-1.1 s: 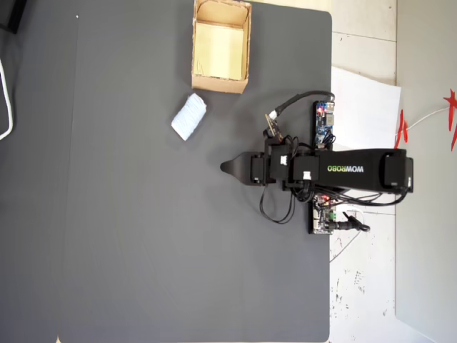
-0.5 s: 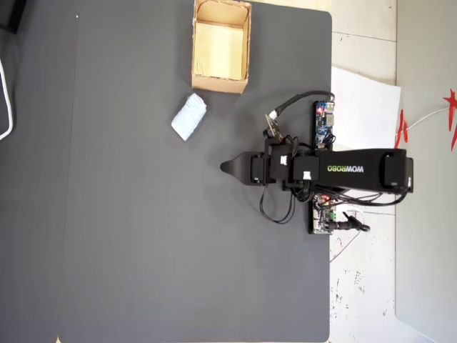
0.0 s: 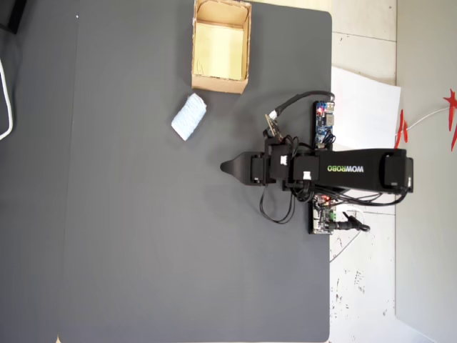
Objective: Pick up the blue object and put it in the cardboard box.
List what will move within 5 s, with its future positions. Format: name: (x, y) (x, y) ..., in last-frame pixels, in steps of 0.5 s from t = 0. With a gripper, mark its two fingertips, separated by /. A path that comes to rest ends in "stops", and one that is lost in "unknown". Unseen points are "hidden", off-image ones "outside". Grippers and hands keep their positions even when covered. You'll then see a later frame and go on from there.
light blue yarn spool: (189, 116) (189, 116) (189, 116) (189, 116) (189, 116) (189, 116) (189, 116) (188, 115) (185, 112) (184, 109) (198, 74)
gripper: (225, 169)/(218, 163) (225, 169)/(218, 163) (225, 169)/(218, 163) (225, 169)/(218, 163) (220, 161)/(215, 161) (214, 158)/(207, 158) (203, 140)/(190, 138) (182, 113)/(167, 106) (170, 104)/(161, 99) (165, 96)/(159, 90) (186, 59)/(184, 52)

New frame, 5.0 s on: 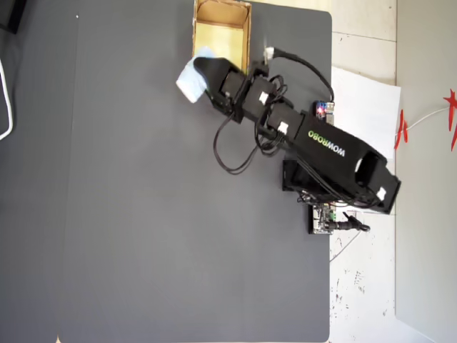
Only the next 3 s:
light blue yarn spool: (198, 74) (220, 59) stops
gripper: (186, 59)/(184, 52) (215, 46)/(210, 35) (219, 50)/(212, 35) (201, 97)/(199, 86) (211, 154)/(208, 149) (224, 172)/(217, 167) (225, 171)/(218, 166)

